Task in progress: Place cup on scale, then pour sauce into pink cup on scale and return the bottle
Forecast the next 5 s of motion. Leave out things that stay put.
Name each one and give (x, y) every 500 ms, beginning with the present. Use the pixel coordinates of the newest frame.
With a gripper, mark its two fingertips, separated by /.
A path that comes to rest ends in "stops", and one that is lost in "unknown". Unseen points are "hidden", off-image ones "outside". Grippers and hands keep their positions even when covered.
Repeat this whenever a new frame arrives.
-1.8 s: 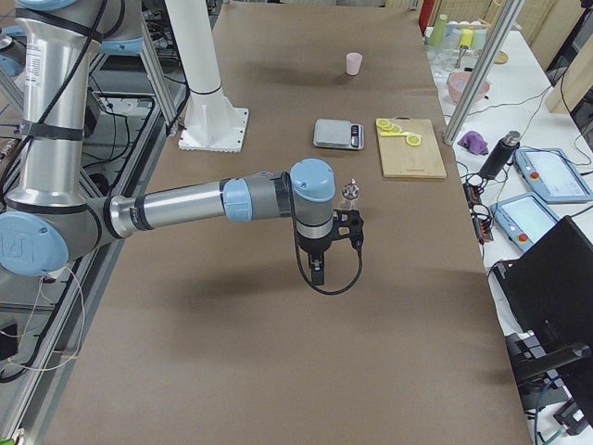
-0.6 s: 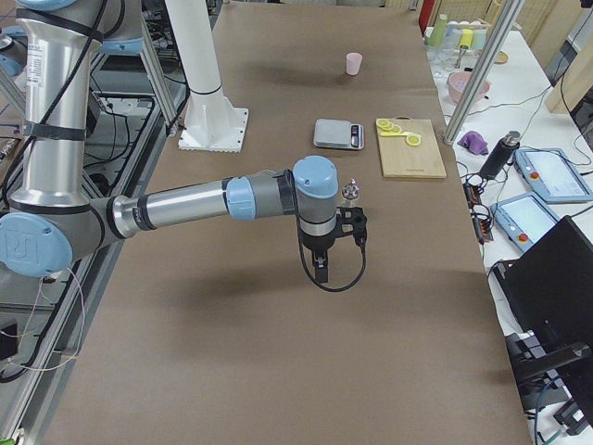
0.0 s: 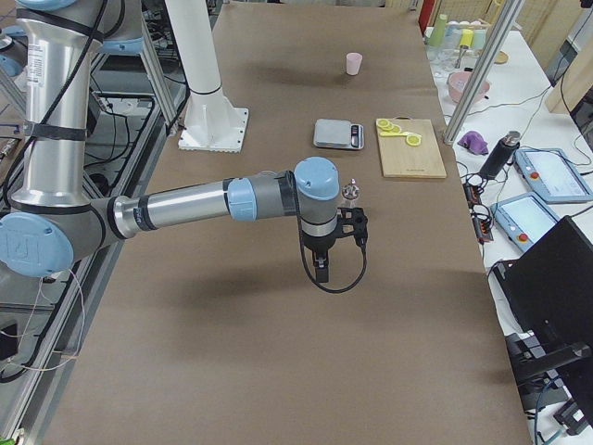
robot's left gripper: outside outside outside outside outside (342, 8)/(340, 15) (351, 32)/(352, 40) (357, 43)/(358, 51) (354, 51)/(354, 58) (353, 56)/(353, 61) (353, 60)/(353, 61)
robot's right gripper: (319, 249)/(322, 279) (318, 245)/(321, 276) (318, 236)/(321, 267) (323, 228)/(327, 259) (327, 225)/(332, 255) (326, 230)/(332, 259) (326, 233)/(332, 262) stops

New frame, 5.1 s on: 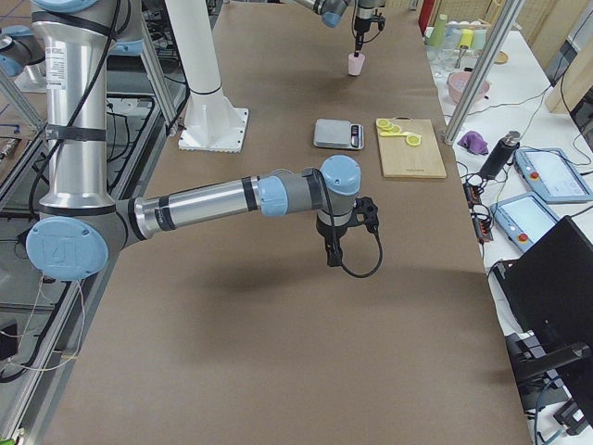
pink plastic cup: (356, 64) (353, 80) (351, 96) (347, 107) (343, 113) (339, 119) stops
robot's left gripper: (354, 61)/(354, 61) (361, 69)/(361, 69) (353, 91)/(353, 91) (342, 106)/(342, 107) (337, 114)/(337, 114) (337, 115)/(337, 115) (336, 110)/(336, 116) (335, 84)/(336, 93) (339, 64)/(341, 72) (344, 56)/(345, 64) (346, 54)/(347, 63)
robot's right gripper: (325, 235)/(331, 263) (325, 234)/(331, 262) (325, 233)/(331, 262) (324, 232)/(331, 261) (324, 231)/(330, 259) (324, 230)/(330, 258) (323, 230)/(330, 258) (323, 217)/(332, 245) (317, 210)/(329, 237) (322, 207)/(334, 234) (326, 203)/(340, 228)

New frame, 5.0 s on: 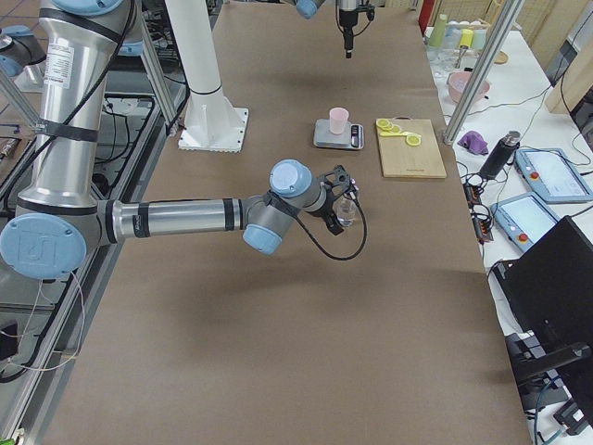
robot's right gripper: (326, 204)/(340, 229) (323, 193)/(336, 217) (328, 192)/(340, 215) (328, 195)/(339, 216) (329, 197)/(341, 217) (333, 201)/(346, 219) (338, 198)/(352, 215) (341, 197)/(355, 214) stops

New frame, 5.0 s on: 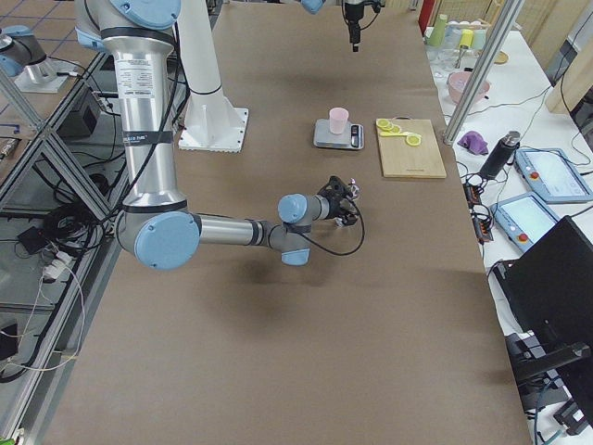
clear glass sauce bottle with metal spout: (348, 206) (349, 203) (350, 202) (350, 190) (350, 170) (349, 149) (346, 137) (341, 129) stops
robot's left gripper: (351, 48)/(354, 56) (352, 47)/(355, 55) (352, 47)/(355, 55) (352, 46)/(355, 55) (352, 46)/(355, 55) (352, 46)/(356, 54) (354, 44)/(357, 53) (359, 36)/(361, 45) (360, 27)/(360, 36) (360, 22)/(359, 31) (358, 19)/(356, 28)
robot's right gripper: (343, 199)/(357, 215) (348, 197)/(359, 209) (349, 196)/(360, 208) (349, 192)/(360, 204) (355, 174)/(365, 186) (351, 145)/(360, 155) (341, 131)/(350, 138) (340, 130)/(349, 133) (338, 134)/(347, 134) stops

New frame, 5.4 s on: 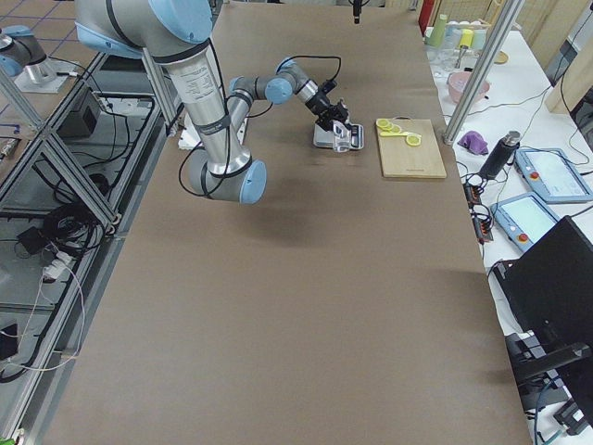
clear glass sauce bottle with metal spout: (341, 131) (341, 133) (343, 132) (345, 130) (347, 129) (348, 129) (346, 129) (345, 129) (347, 133) (350, 148) (349, 174)
robot's right gripper: (341, 137)/(351, 131) (342, 140)/(352, 131) (343, 140)/(354, 131) (346, 139)/(357, 129) (348, 138)/(359, 127) (349, 137)/(360, 125) (349, 137)/(360, 128) (346, 136)/(356, 130) (345, 137)/(356, 136) (351, 148)/(360, 153) (351, 168)/(359, 179)

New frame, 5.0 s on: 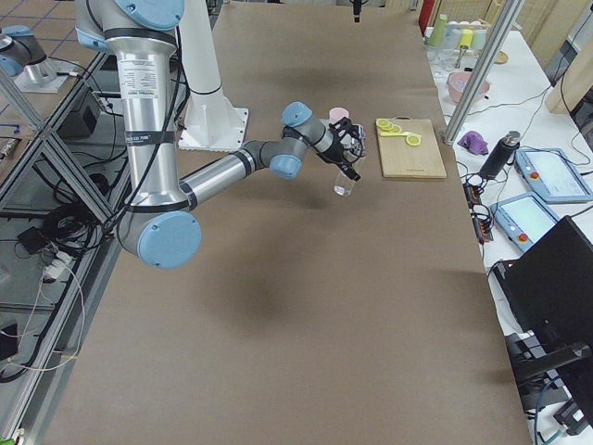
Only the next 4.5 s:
clear glass sauce bottle with metal spout: (349, 172) (345, 195) (345, 211) (348, 224) (351, 236) (350, 239) (349, 242) stops
robot's right gripper: (351, 167)/(359, 178) (347, 186)/(352, 200) (347, 209)/(351, 224) (353, 225)/(358, 241) (355, 232)/(359, 249) (354, 236)/(358, 252) stops

